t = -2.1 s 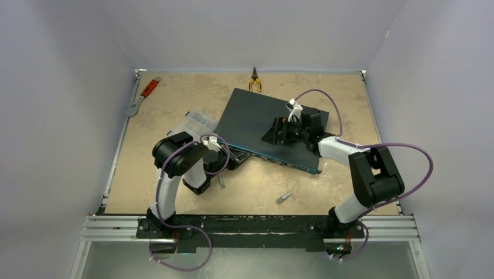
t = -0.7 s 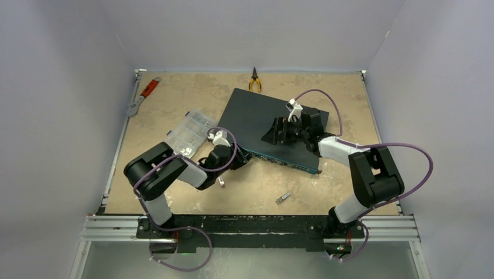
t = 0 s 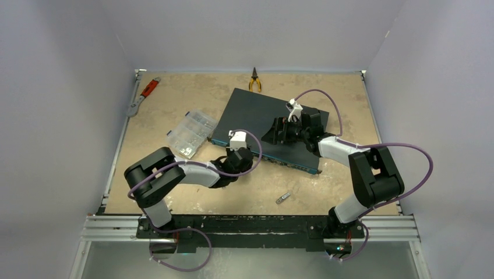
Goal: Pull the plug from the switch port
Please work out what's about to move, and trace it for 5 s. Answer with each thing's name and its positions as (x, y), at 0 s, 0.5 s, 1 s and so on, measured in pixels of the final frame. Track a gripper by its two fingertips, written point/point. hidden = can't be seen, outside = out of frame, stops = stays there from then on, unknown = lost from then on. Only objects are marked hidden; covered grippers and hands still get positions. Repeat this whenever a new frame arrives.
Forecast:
robot's left gripper: (239, 157)/(248, 157) (242, 155)/(252, 157) (249, 155)/(252, 156) (246, 158)/(247, 158) (240, 161)/(248, 163) (255, 164)/(265, 168) (262, 158)/(270, 161) (262, 158)/(269, 160) (262, 156)/(267, 158) (262, 157)/(267, 159) (267, 158)/(268, 158)

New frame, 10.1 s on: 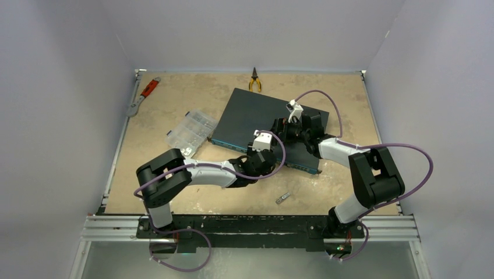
robot's right gripper: (262, 139)/(276, 138) (262, 139)/(276, 138) (262, 139)/(276, 138) (263, 139)/(277, 138) (263, 139)/(277, 138) (263, 139)/(277, 138) (263, 139)/(277, 137) (263, 139)/(277, 138) (263, 139)/(277, 138) (265, 138)/(278, 137) (276, 132)/(290, 133)

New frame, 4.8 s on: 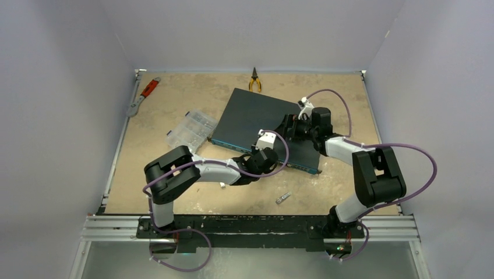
robot's left gripper: (262, 156)/(267, 158) (262, 157)/(267, 158) (263, 161)/(264, 161) (262, 157)/(271, 158) (262, 155)/(268, 156) (262, 157)/(268, 159) (263, 157)/(268, 159) (265, 158)/(266, 158) (265, 160)/(266, 160) (261, 166)/(262, 166) (255, 165)/(267, 168)

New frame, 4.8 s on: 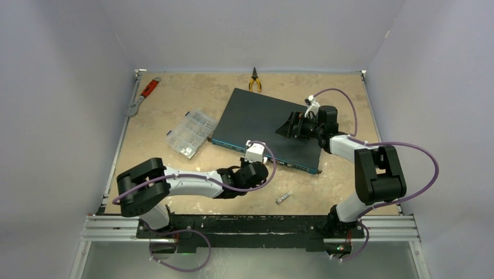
robot's left gripper: (255, 168)/(259, 169) (258, 159)/(270, 162) (264, 156)/(270, 158) (265, 157)/(269, 158) (259, 159)/(266, 160) (264, 159)/(266, 160) (262, 173)/(264, 174) (278, 181)/(281, 183) (287, 188)/(290, 191) (282, 181)/(291, 190) (272, 162)/(283, 168)

